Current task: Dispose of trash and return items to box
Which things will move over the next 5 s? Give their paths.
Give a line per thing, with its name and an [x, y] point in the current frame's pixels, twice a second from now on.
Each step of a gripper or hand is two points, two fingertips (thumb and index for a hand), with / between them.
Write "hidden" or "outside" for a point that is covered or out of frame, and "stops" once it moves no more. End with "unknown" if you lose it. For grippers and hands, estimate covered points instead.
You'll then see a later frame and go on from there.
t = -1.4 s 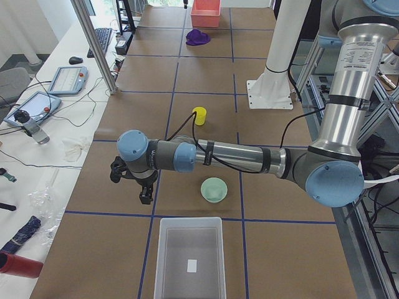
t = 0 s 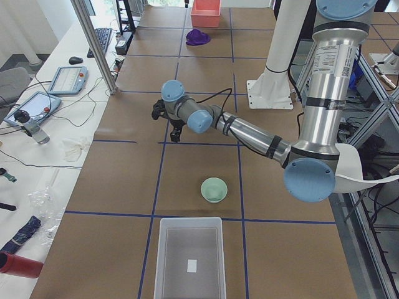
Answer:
yellow cup: hidden hidden hidden [198, 115] [195, 111] [191, 107] [184, 135] [180, 161] hidden hidden hidden
robot's left gripper: [178, 142]/[184, 126] [204, 121]/[204, 107] [203, 124]/[201, 111] [202, 128]/[200, 116] [202, 125]/[202, 119] [197, 107]/[197, 106] [184, 135]/[184, 135] [171, 199]/[172, 198] [181, 246]/[181, 245] [189, 257]/[189, 256] [194, 255]/[194, 254]
robot's right gripper: [187, 9]/[188, 5] [188, 10]/[189, 6] [190, 12]/[190, 8] [190, 12]/[190, 9] [190, 12]/[190, 9] [190, 12]/[191, 9] [191, 13]/[191, 9] [191, 13]/[191, 10] [192, 14]/[192, 10] stops

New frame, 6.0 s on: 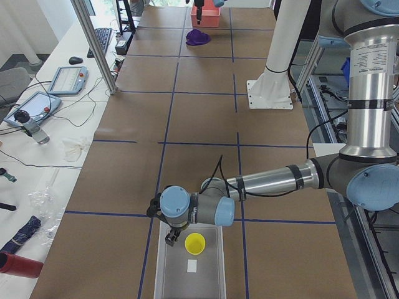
purple cloth: [198, 38] [198, 38] [197, 37] [195, 34] [199, 16] [203, 1] [205, 1] [206, 4] [206, 8] [206, 11] [206, 12]
bystander's hand: outside outside outside [57, 21]/[54, 23] [54, 24]/[50, 26] [55, 21]/[53, 24] [68, 8]/[66, 10] outside outside outside outside
robot's left gripper: [175, 238]/[187, 217] [168, 205]/[178, 184] [168, 193]/[176, 172] [172, 182]/[180, 163] [179, 171]/[186, 154] [180, 172]/[187, 154] [182, 174]/[188, 157] [190, 187]/[196, 170] [205, 204]/[212, 187] [208, 206]/[215, 190] [210, 205]/[213, 198]
robot's right gripper: [199, 26]/[200, 22] [198, 33]/[200, 29] [198, 36]/[199, 32] [197, 33]/[197, 32] [196, 6]/[196, 6] outside outside outside stops

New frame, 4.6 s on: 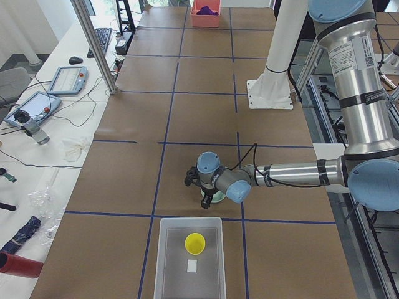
pale green bowl: [214, 190] [214, 190] [214, 190] [212, 184] [210, 176] [203, 183] [192, 230] [185, 269] [193, 280] [199, 288] [199, 288]
bystander's hand: outside outside outside outside outside [259, 3]/[262, 7] outside outside outside [311, 77]/[313, 82] outside
robot's left gripper: [208, 207]/[215, 191] [211, 204]/[213, 200] [211, 205]/[213, 201] [212, 205]/[213, 203] [209, 185]/[209, 184] [194, 193]/[194, 192] [160, 246]/[161, 245] [173, 284]/[173, 284] outside outside outside/[194, 290]

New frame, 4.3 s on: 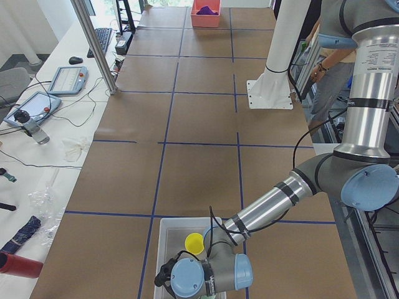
bystander's hand: [311, 77]/[313, 82] outside outside outside outside outside outside outside [316, 117]/[314, 120] [320, 117]/[317, 121] [323, 120]/[319, 122]
robot's left gripper: outside outside/[196, 297] [159, 280]/[175, 256] [152, 199]/[162, 177] [159, 170]/[167, 150] [168, 177]/[175, 158] [176, 180]/[183, 161] [184, 183]/[192, 164] [184, 189]/[192, 169] [176, 193]/[184, 173] [170, 187]/[179, 168]
robot's right gripper: outside outside outside outside outside [201, 2]/outside [201, 5]/[202, 1] [199, 5]/[199, 1] [197, 6]/[198, 1] stops

